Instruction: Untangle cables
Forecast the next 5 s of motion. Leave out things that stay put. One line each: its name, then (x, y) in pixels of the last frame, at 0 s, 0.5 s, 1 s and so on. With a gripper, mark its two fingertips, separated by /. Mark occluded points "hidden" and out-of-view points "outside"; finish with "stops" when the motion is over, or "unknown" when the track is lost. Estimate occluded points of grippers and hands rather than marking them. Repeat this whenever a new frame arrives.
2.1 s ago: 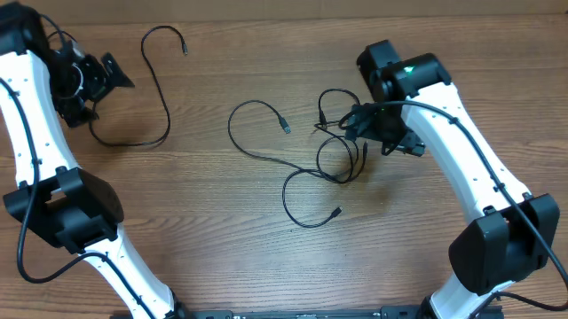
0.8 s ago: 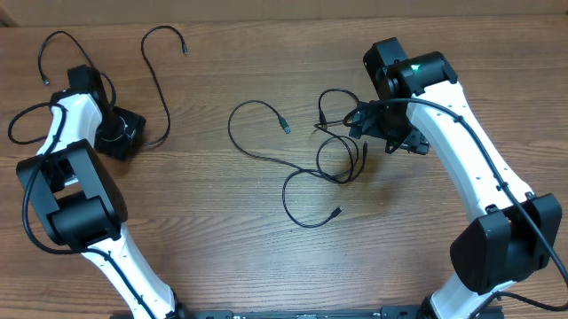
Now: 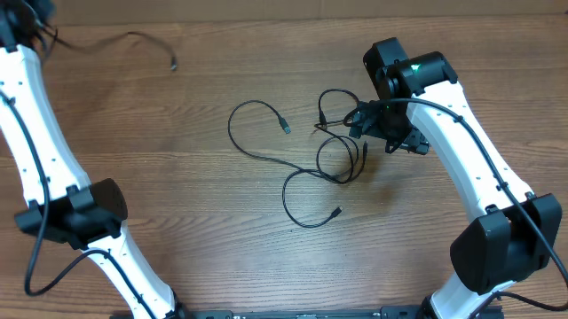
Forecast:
long black cable with silver plug: (75, 47) (60, 53) (90, 58) (122, 61) (126, 85) (126, 89) (126, 89) (126, 89) (126, 89) (126, 88) (124, 82)
robot's left gripper: (25, 21)/(25, 20) outside (67, 68)/(67, 68) (126, 51)/(127, 51) (73, 87)/(112, 70) (55, 131)/(79, 107) (109, 152)/(137, 120) (120, 168)/(139, 138) (126, 154)/(130, 147) (126, 149)/(129, 144) (122, 139)/(122, 139)

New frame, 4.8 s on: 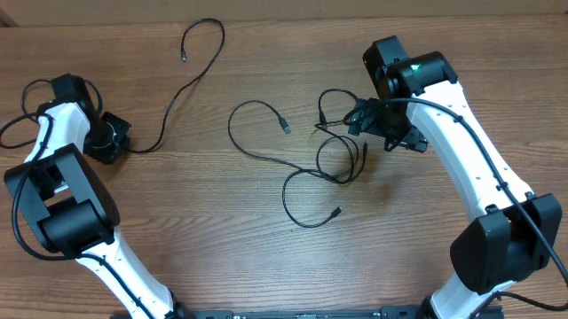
long black cable with silver plug: (126, 88) (122, 74) (122, 80) (122, 80) (122, 80) (122, 80) (122, 78) (126, 60) (140, 52) (147, 62) (147, 64)
robot's left gripper: (125, 148)/(125, 148) (97, 89)/(97, 89) (89, 55)/(114, 40) (115, 136)/(137, 102) (133, 141)/(142, 114) (124, 135)/(128, 124) (129, 134)/(131, 128) (109, 85)/(109, 85) (103, 48)/(122, 34) (79, 85)/(109, 58) (140, 91)/(179, 80)

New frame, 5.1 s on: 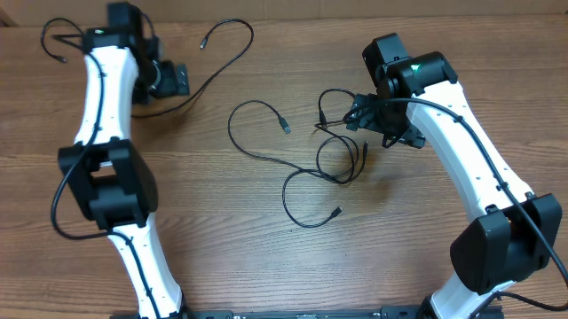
long black cable with silver plug: (147, 64) (147, 64) (148, 64) (148, 63) (136, 51) (114, 35) (95, 59) (94, 71) stops
robot's left gripper: (146, 101)/(185, 93) (145, 99)/(180, 104) (158, 98)/(191, 111) (165, 105)/(176, 110) (149, 83)/(149, 83) (92, 48)/(93, 48) (49, 98)/(75, 77) (75, 116)/(94, 94) (81, 146)/(95, 114) (82, 141)/(92, 106) (68, 140)/(87, 107)

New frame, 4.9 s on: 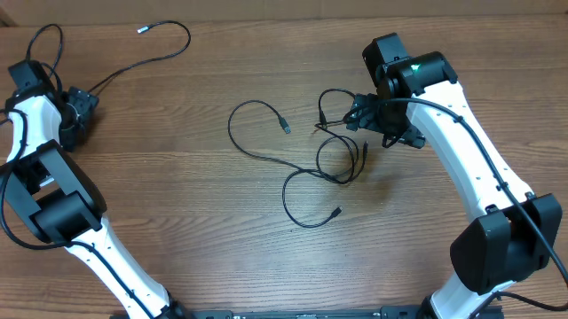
long black cable with silver plug: (94, 71) (94, 71) (94, 71) (94, 71) (93, 70) (93, 51) (94, 46) (100, 68) (102, 77) stops
robot's left gripper: (74, 140)/(90, 107) (55, 136)/(87, 113) (44, 135)/(83, 121) (57, 121)/(88, 124) (75, 115)/(75, 115) (49, 38)/(49, 38) (96, 41)/(96, 40) (104, 80)/(126, 55) (22, 89)/(52, 50) (165, 113)/(199, 93) (229, 150)/(269, 143)

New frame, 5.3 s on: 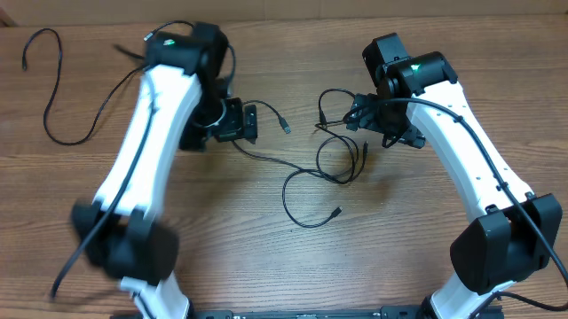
thin black USB cable: (291, 163) (291, 163) (291, 163) (291, 163) (291, 163) (291, 163) (289, 160) (280, 147) (294, 147) (308, 146) (317, 170)
black USB cable: (343, 137) (343, 137) (343, 137) (343, 137) (343, 137) (343, 137) (342, 137) (324, 110) (358, 90) (393, 70) (382, 83)
robot's left gripper: (206, 152)/(251, 144) (194, 177)/(247, 169) (226, 202)/(275, 193) (245, 204)/(286, 187) (224, 195)/(262, 172) (200, 214)/(237, 188) (206, 216)/(242, 189) (209, 217)/(245, 190) (209, 218)/(245, 191) (216, 218)/(254, 193) (260, 192)/(295, 179)
robot's right gripper: (360, 128)/(406, 138) (361, 128)/(406, 138) (360, 128)/(406, 138) (358, 130)/(403, 141) (334, 139)/(378, 143) (325, 168)/(366, 164) (345, 171)/(345, 171) (331, 79)/(331, 79) (427, 26)/(427, 26) outside (392, 33)/(392, 33)

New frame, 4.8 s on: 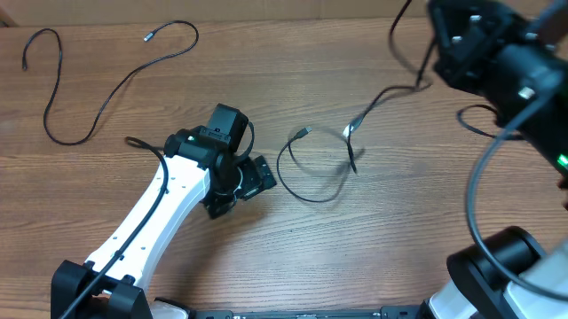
thin black USB cable: (317, 162) (318, 182) (317, 179) (271, 182) (270, 184) (294, 182) (318, 181) (340, 178) (352, 174) stops
black USB cable: (398, 75) (359, 94) (350, 99) (373, 80) (413, 75) (422, 72) (432, 69) (433, 69) (394, 89) (332, 133) (311, 146)
robot's left gripper: (230, 208)/(268, 185) (282, 184)/(308, 181) (287, 177)/(292, 178) (221, 201)/(221, 201) (227, 195)/(227, 195) (224, 183)/(240, 173) (221, 188)/(243, 175) (220, 190)/(247, 175) (236, 184)/(263, 172) (244, 158)/(260, 134) (260, 149)/(260, 115)
robot's right gripper: (433, 13)/(433, 13) (382, 40)/(382, 40) (369, 49)/(369, 49) (444, 16)/(444, 16) (470, 0)/(470, 0) outside outside outside (417, 21)/(417, 21) (329, 81)/(329, 81) (298, 109)/(298, 109)

